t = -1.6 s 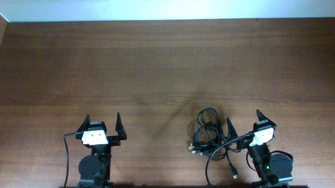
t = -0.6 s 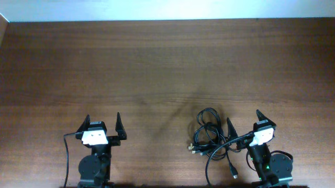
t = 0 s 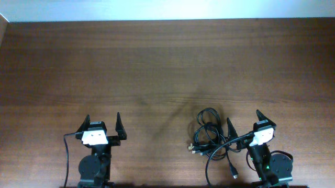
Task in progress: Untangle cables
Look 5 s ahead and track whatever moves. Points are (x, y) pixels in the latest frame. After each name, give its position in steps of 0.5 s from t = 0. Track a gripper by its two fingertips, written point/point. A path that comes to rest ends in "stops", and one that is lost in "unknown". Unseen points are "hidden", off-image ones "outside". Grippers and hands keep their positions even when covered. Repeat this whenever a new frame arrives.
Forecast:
robot's left gripper: (90, 115)/(118, 113) (96, 116)/(124, 117) (117, 101)/(141, 103) (120, 99)/(143, 102) (120, 98)/(143, 102) (120, 98)/(143, 102) (120, 98)/(143, 102) (120, 99)/(143, 103) (147, 111)/(167, 121) (180, 120)/(195, 139) (188, 119)/(202, 134)
robot's right gripper: (229, 118)/(256, 111) (229, 118)/(256, 111) (229, 118)/(256, 111) (228, 119)/(254, 113) (220, 124)/(243, 120) (214, 119)/(236, 118) (217, 125)/(238, 126) (218, 127)/(239, 127) (220, 119)/(241, 117) (236, 109)/(258, 117) (237, 108)/(259, 117)

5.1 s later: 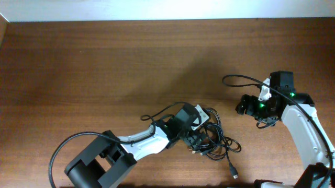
black USB cable: (207, 135) (205, 108) (207, 95) (209, 96) (205, 94) (205, 94) (205, 93) (215, 93) (217, 98) (210, 105) (215, 103)
black cable with large plug: (219, 144) (215, 119) (219, 106) (223, 107) (217, 105) (216, 104) (214, 103) (224, 101) (224, 104) (214, 111) (217, 111)
thin black cable: (208, 137) (206, 110) (209, 97) (211, 98) (207, 96) (207, 96) (206, 95) (217, 94) (218, 99) (211, 106) (217, 104)
robot's left gripper: (192, 121)/(205, 136) (201, 108)/(201, 108) (197, 89)/(197, 89) (204, 96)/(204, 96) (192, 93)/(192, 93) (170, 97)/(170, 97) (165, 99)/(165, 99) (203, 84)/(203, 84) (212, 89)/(212, 89) (200, 111)/(200, 111) (206, 91)/(206, 91)
robot's right gripper: (237, 109)/(256, 117) (235, 110)/(249, 114) (224, 122)/(236, 117) (225, 122)/(229, 120) (228, 121)/(228, 121) (237, 102)/(237, 102) (258, 83)/(260, 83) (230, 123)/(245, 112) (220, 124)/(220, 124) (223, 100)/(228, 95) (223, 122)/(237, 110)

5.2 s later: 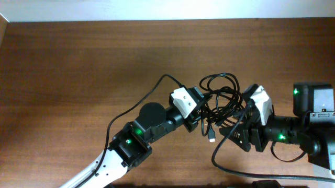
black USB cable: (220, 100) (210, 99) (201, 98) (192, 97) (192, 97) (192, 98) (192, 99) (192, 100) (191, 104) (189, 111) (191, 112)
black cable with large plug: (222, 108) (214, 107) (206, 106) (198, 105) (198, 105) (198, 106) (198, 108) (198, 109) (197, 113) (195, 120) (196, 122)
thin black cable: (221, 101) (212, 100) (203, 99) (193, 98) (193, 98) (193, 99) (193, 100) (193, 102) (192, 106) (190, 112) (192, 114)
robot's left gripper: (211, 95)/(211, 95) (193, 105)/(193, 105) (181, 94)/(181, 94) (180, 94)/(180, 94) (180, 95)/(180, 95) (180, 95)/(180, 95) (179, 96)/(179, 96) (180, 98)/(180, 98) (182, 95)/(182, 95) (183, 104)/(183, 104) (181, 108)/(181, 108)
robot's right gripper: (221, 131)/(232, 116) (225, 136)/(244, 121) (243, 108)/(273, 107) (242, 107)/(271, 107) (242, 107)/(271, 107) (242, 107)/(271, 107) (242, 107)/(271, 107) (242, 107)/(271, 107) (245, 107)/(275, 107) stops

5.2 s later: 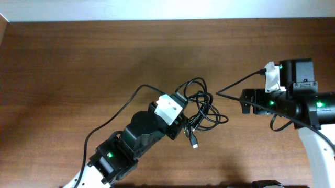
black USB cable: (197, 104) (207, 92) (226, 97) (227, 96) (228, 95) (228, 106) (226, 109) (231, 96) (227, 92) (196, 74) (196, 80)
black cable with large plug: (203, 114) (213, 103) (228, 107) (233, 102) (238, 97) (260, 97) (260, 101) (260, 78) (223, 83) (192, 76) (195, 82)
thin black cable: (198, 106) (209, 93) (227, 98) (228, 97) (229, 96) (229, 106) (227, 110) (232, 97) (228, 93) (197, 76) (197, 81)
robot's left gripper: (185, 102)/(185, 102) (194, 88)/(194, 88) (214, 88)/(214, 88) (201, 72)/(201, 72) (213, 88)/(213, 88) (210, 101)/(210, 101) (207, 109)/(207, 109) (213, 89)/(213, 89) (215, 91)/(215, 91) (180, 76)/(180, 76) (182, 84)/(182, 84)
robot's right gripper: (241, 100)/(270, 99) (238, 113)/(266, 101) (234, 136)/(248, 115) (255, 109)/(276, 96) (253, 78)/(253, 78) outside outside (300, 100)/outside (253, 79)/(279, 90) (236, 107)/(256, 74) (202, 97)/(200, 77)

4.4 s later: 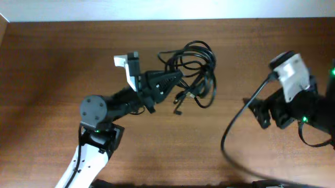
black USB cable: (196, 73) (196, 79) (195, 84) (195, 92) (214, 109) (211, 103) (211, 100) (199, 94) (175, 102) (173, 102) (175, 101)
black cable with large plug: (192, 75) (195, 81) (198, 87) (203, 95) (215, 108) (215, 102) (217, 95) (207, 86) (196, 95) stops
thin black cable: (197, 75) (197, 80) (196, 85) (196, 93) (215, 110) (212, 104) (212, 101) (198, 100) (171, 101) stops
robot's left gripper: (183, 74)/(183, 74) (182, 84)/(182, 84) (182, 85)/(182, 85) (180, 87)/(180, 87) (197, 97)/(197, 97) (201, 98)/(201, 98) (199, 103)/(199, 103) (192, 78)/(192, 78) (122, 94)/(150, 92) (127, 107)/(154, 108) (127, 107)/(154, 108)
robot's right gripper: (246, 98)/(277, 78) (212, 92)/(212, 69) (238, 84)/(238, 83) (276, 91)/(301, 72) (268, 94)/(294, 91) (222, 97)/(232, 86) (227, 74)/(227, 73) (242, 84)/(268, 82) (228, 87)/(252, 85) (210, 97)/(233, 94) (186, 107)/(200, 96)

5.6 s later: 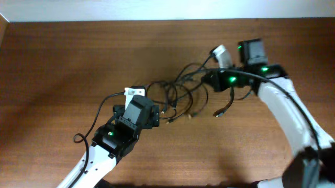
black USB cable: (187, 90) (198, 46) hidden hidden hidden (333, 111) hidden (333, 111) stops
thin black cable: (172, 100) (184, 99) stops
robot's right gripper: (201, 80)/(201, 80) (232, 25)/(232, 25) outside outside outside (324, 57)/outside (203, 74)/(224, 72) (179, 116)/(193, 106) (177, 121)/(184, 108) (203, 89)/(203, 89) (181, 80)/(193, 75)

